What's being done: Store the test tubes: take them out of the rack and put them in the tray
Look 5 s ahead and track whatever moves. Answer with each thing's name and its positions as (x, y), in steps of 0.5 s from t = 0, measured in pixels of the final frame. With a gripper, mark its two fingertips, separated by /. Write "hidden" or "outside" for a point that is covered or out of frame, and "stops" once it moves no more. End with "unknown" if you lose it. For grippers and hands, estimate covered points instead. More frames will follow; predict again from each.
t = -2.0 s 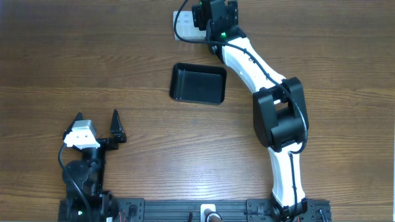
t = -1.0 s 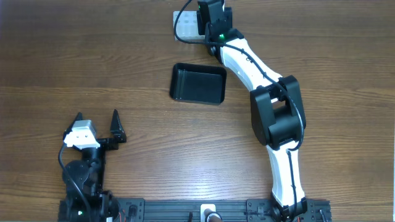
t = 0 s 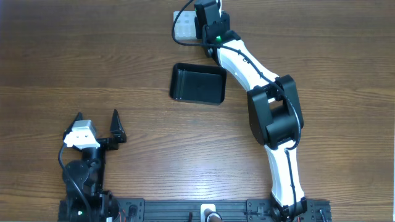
clear test tube: hidden hidden hidden hidden (222, 72) (212, 87) stops
right gripper: (210, 15)/(215, 15) (210, 15)/(214, 15) (210, 9)/(214, 9) (210, 9)/(215, 8) (218, 57)/(223, 57) (211, 81)/(216, 81) (210, 83)/(214, 83) (210, 82)/(215, 82) (211, 81)/(215, 81) (210, 83)/(215, 83) (208, 83)/(214, 83)

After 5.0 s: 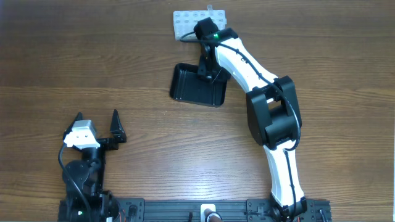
right gripper: (208, 83)/(214, 83) (206, 61)/(213, 62) (206, 35)/(215, 37) (208, 19)/(217, 20) (204, 7)/(214, 5) (205, 8)/(213, 7) (207, 9)/(212, 9) (207, 9)/(212, 9) (207, 9)/(212, 9) (206, 2)/(210, 2) (215, 18)/(220, 18)

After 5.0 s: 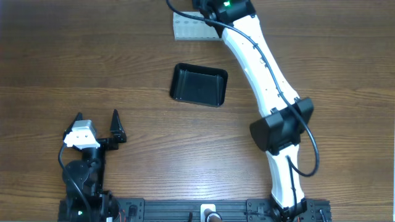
clear test tube: hidden (214, 59) (208, 75) (208, 82) (209, 85) (210, 88) (209, 90) (209, 89) (211, 88) (213, 88) (215, 88)
right gripper: (215, 18)/(220, 18) (212, 48)/(217, 48) (207, 64)/(211, 64) (206, 69)/(211, 69) (207, 73)/(212, 73) (208, 76)/(212, 76) (207, 76)/(211, 76) (206, 76)/(212, 76) (212, 72)/(221, 71) (220, 66)/(233, 65) (234, 67)/(253, 65)

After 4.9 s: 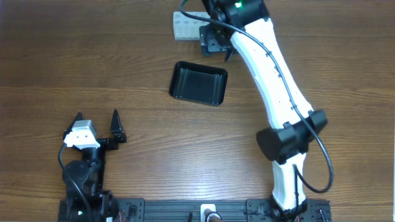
right gripper: (226, 61)/(242, 59) (268, 91)/(299, 88) (286, 92)/(338, 97) (272, 58)/(325, 60) (277, 66)/(323, 68) (280, 88)/(321, 92) (284, 99)/(324, 104) (282, 106)/(322, 110) (279, 111)/(319, 114) (272, 112)/(310, 112) (269, 112)/(307, 112)

